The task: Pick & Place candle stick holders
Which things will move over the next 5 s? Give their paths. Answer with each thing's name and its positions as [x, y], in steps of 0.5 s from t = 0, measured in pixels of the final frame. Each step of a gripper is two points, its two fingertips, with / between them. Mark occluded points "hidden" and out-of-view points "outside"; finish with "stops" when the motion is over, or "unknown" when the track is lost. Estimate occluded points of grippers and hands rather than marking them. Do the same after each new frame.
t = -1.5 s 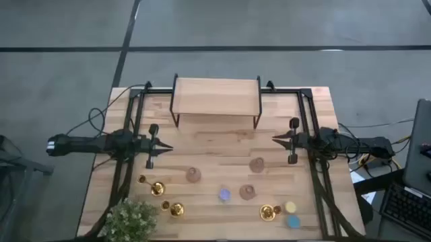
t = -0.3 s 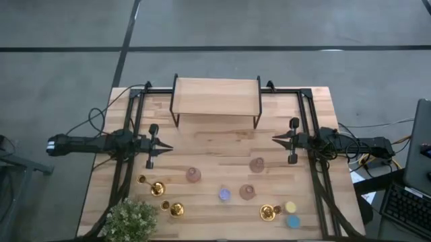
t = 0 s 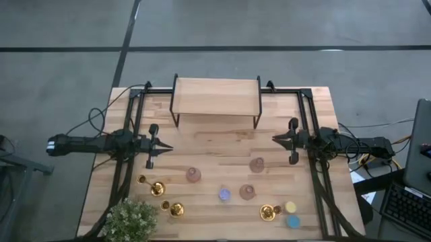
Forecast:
gold candlestick holder: [270, 212] [270, 212] [270, 212] [270, 212] [270, 212] [270, 212] [270, 212] [272, 212] [271, 209] [263, 174] [254, 139]
robot's right gripper: [272, 139]/[272, 138] [275, 139]/[274, 138] [290, 176]/[289, 175] [286, 190]/[284, 188] [283, 197]/[277, 191] [276, 208]/[271, 201] [275, 219]/[269, 213] [274, 215]/[273, 214] [272, 208]/[272, 207] [257, 164]/[257, 163] [254, 137]/[254, 136]

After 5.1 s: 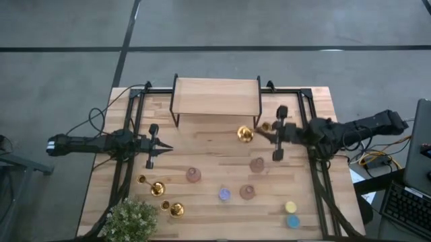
gold candlestick holder: [253, 132] [248, 111] [244, 89] [242, 72] [247, 70] [249, 71] [249, 73] stops
robot's right gripper: [254, 128]/[255, 128] [257, 88]/[258, 87] [247, 70]/[247, 69] [240, 67]/[240, 66] [247, 62]/[247, 62] [248, 65]/[248, 65] [248, 68]/[248, 68] [248, 69]/[249, 68] [249, 73]/[252, 68] [258, 82]/[261, 76] [261, 128]/[259, 120]

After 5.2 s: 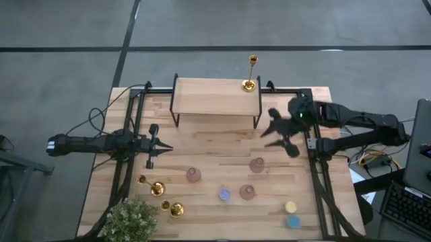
pink glass holder: [257, 165] [257, 165] [257, 165] [258, 165] [253, 149] [246, 130] [244, 104] [245, 94] [247, 94] stops
robot's right gripper: [264, 147]/[260, 139] [263, 161]/[260, 153] [263, 166]/[260, 159] [262, 165]/[260, 162] [259, 161]/[258, 160] [252, 132]/[252, 131] [252, 100]/[252, 99] [250, 93]/[250, 92] [252, 90]/[252, 89] stops

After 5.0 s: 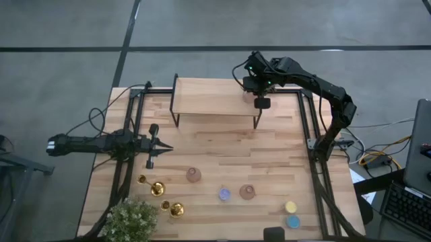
robot's right gripper: [253, 91]/[253, 90] [253, 93]/[253, 92] [253, 93]/[253, 93] [251, 92]/[251, 91] [251, 92]/[251, 87] [250, 93]/[250, 86] [249, 140]/[246, 136] [264, 180]/[261, 176] [284, 197]/[282, 193] [291, 204]/[290, 201] [298, 209]/[296, 206]

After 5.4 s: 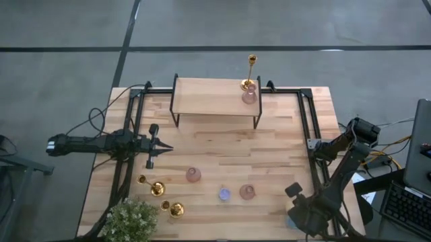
yellow candle: hidden [290, 207] [290, 207] [290, 207] [285, 202] [279, 195] [269, 179] [252, 149] hidden hidden hidden
robot's right gripper: [299, 211]/[297, 209] [299, 214]/[297, 212] [297, 212]/[295, 210] [296, 212]/[294, 210] [294, 211]/[294, 211] [290, 205]/[290, 205] [272, 189]/[272, 189] [255, 154]/[255, 154] [251, 115]/[251, 115] [252, 110]/[252, 110] [251, 110]/[251, 110]

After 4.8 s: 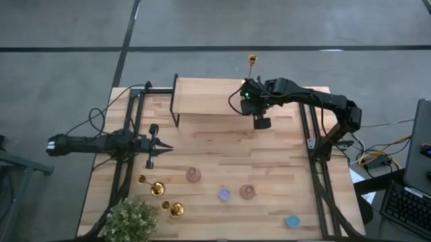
robot's right gripper: [251, 111]/[251, 111] [252, 109]/[252, 109] [251, 108]/[251, 108] [253, 110]/[252, 106] [255, 113]/[255, 109] [256, 136]/[255, 132] [260, 161]/[258, 157] [257, 174]/[256, 170] [264, 191]/[264, 191] [276, 187]/[276, 187] [272, 174]/[272, 174]

